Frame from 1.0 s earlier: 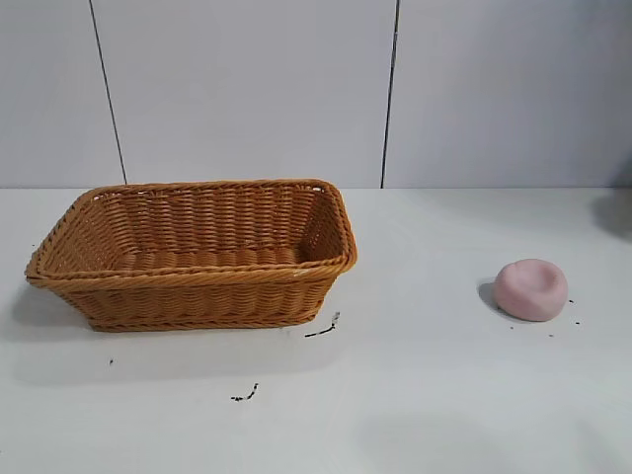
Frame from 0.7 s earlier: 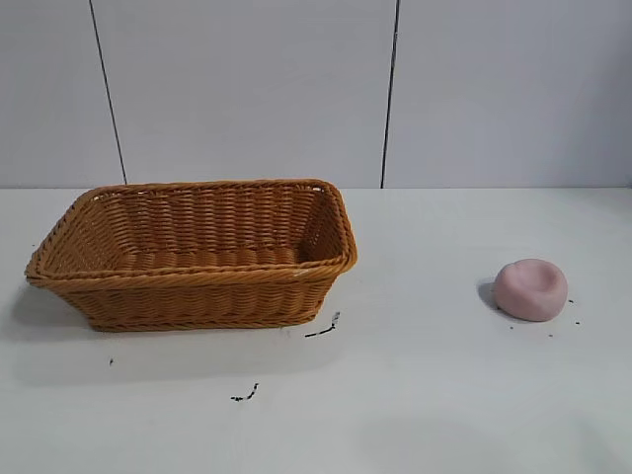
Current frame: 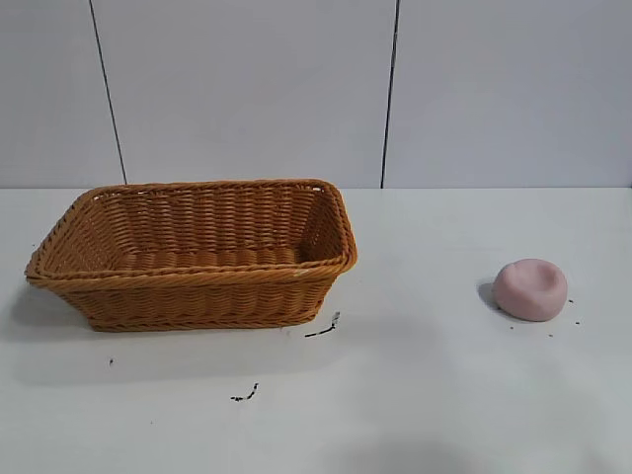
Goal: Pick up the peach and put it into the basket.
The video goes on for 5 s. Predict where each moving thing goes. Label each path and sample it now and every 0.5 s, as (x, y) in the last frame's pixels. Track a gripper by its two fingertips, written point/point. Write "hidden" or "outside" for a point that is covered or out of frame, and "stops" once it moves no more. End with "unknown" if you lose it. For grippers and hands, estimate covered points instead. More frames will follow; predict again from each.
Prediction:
pink peach: (530, 289) (530, 289) (530, 289) (530, 289) (535, 285) (540, 169) (428, 57) (284, 149) (222, 230) (222, 257) (222, 263)
black gripper: outside (605, 170)/(630, 164) (508, 211)/(607, 206) (506, 272)/(593, 267) (528, 293)/(564, 282) (540, 176)/(557, 163) (426, 62)/(442, 52) (283, 157)/(298, 143) (212, 194)/(251, 178) (193, 138)/(275, 123) (288, 117)/(381, 107)

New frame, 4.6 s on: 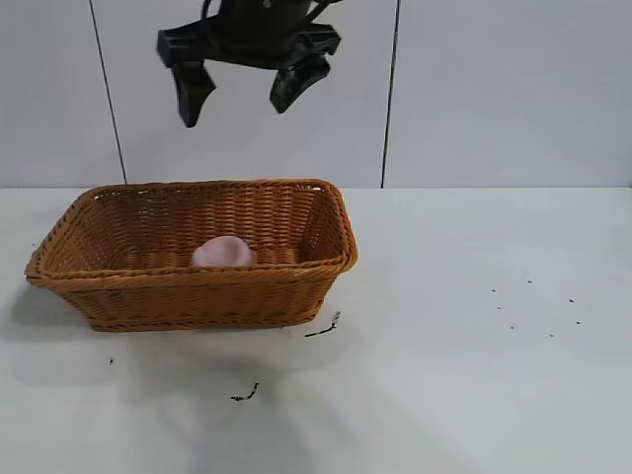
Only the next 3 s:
black gripper: (190, 126)/(279, 112) (313, 115)/(406, 106) (436, 104)/(533, 100) (506, 98)/(603, 97) outside outside outside

